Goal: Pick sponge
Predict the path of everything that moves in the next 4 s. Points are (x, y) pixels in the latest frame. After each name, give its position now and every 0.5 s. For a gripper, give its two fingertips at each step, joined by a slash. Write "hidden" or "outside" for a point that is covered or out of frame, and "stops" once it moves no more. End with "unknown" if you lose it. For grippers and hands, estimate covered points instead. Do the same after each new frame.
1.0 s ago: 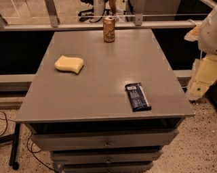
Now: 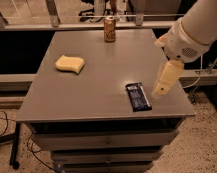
robot gripper: (155, 96)/(156, 43) (114, 88)/(119, 41) (99, 83)/(107, 38) (93, 80)/(103, 37) (76, 74)/(91, 35) (70, 74)/(86, 41) (68, 75)/(84, 47) (68, 73)/(80, 52) (70, 68)/(76, 55)

